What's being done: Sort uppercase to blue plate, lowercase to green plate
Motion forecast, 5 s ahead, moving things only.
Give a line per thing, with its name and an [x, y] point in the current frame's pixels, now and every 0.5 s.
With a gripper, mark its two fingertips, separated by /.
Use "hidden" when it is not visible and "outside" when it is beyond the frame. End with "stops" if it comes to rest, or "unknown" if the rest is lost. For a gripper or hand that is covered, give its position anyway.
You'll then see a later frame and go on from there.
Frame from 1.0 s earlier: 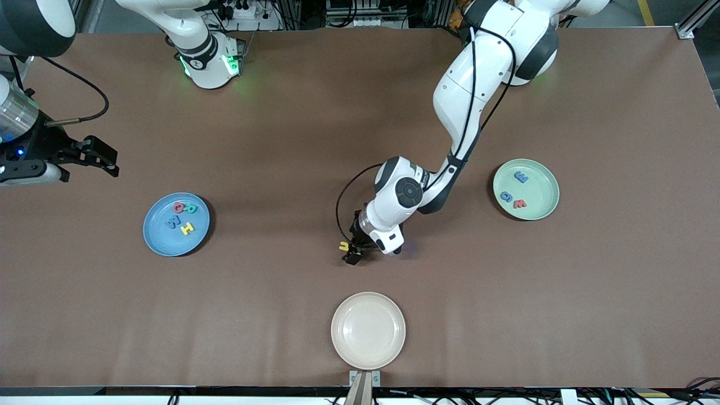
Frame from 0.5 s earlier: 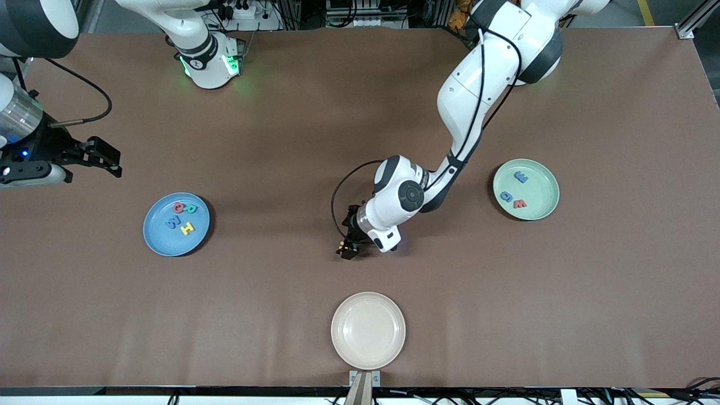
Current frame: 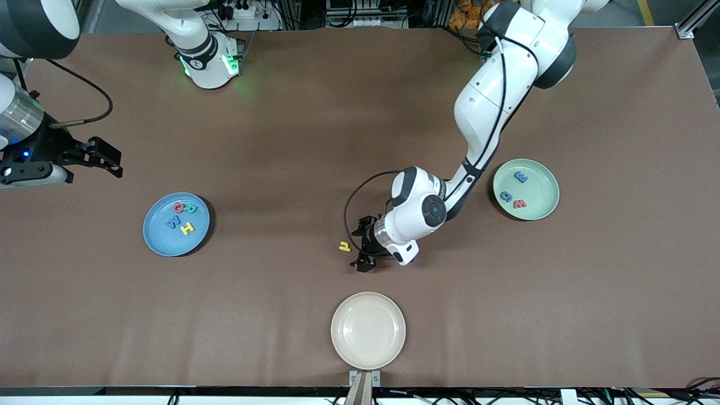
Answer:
yellow lowercase letter: [344, 246] [344, 246] [344, 246] [344, 246] [344, 246] [347, 243] [353, 244] [377, 246] [413, 248] [450, 248] [484, 228]
robot's left gripper: [352, 264]/[352, 236] [346, 258]/[349, 231] [342, 255]/[346, 228] [341, 254]/[346, 227] [341, 254]/[345, 232] [342, 250]/[343, 242] [348, 247]/[348, 247] [355, 243]/[355, 243] [399, 258]/[399, 258] [443, 250]/[443, 250] [476, 228]/[476, 228]

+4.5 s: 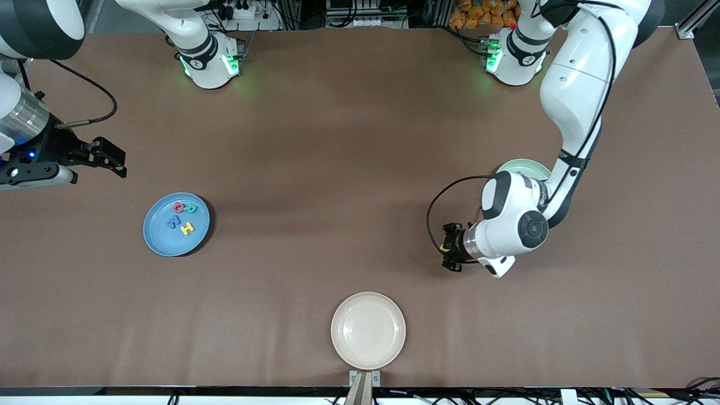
yellow lowercase letter: [447, 250] [481, 229] [515, 209] [526, 192] [523, 186] stops
robot's left gripper: [440, 252]/[440, 252] [472, 230]/[472, 230] [511, 211]/[511, 211] [526, 200]/[527, 194] [545, 212]/[547, 187] [565, 228]/[573, 199] [575, 230]/[597, 208] [596, 230]/[625, 212] [634, 217]/[667, 200] [652, 200]/[693, 187] [613, 182]/[662, 177]
robot's right gripper: [80, 180]/[124, 174] [81, 180]/[125, 174] [82, 180]/[127, 174] [83, 180]/[127, 174] [82, 180]/[127, 175] [58, 172]/[106, 169] [48, 164]/[95, 164] [46, 163]/[93, 164] [37, 163]/[85, 164] stops

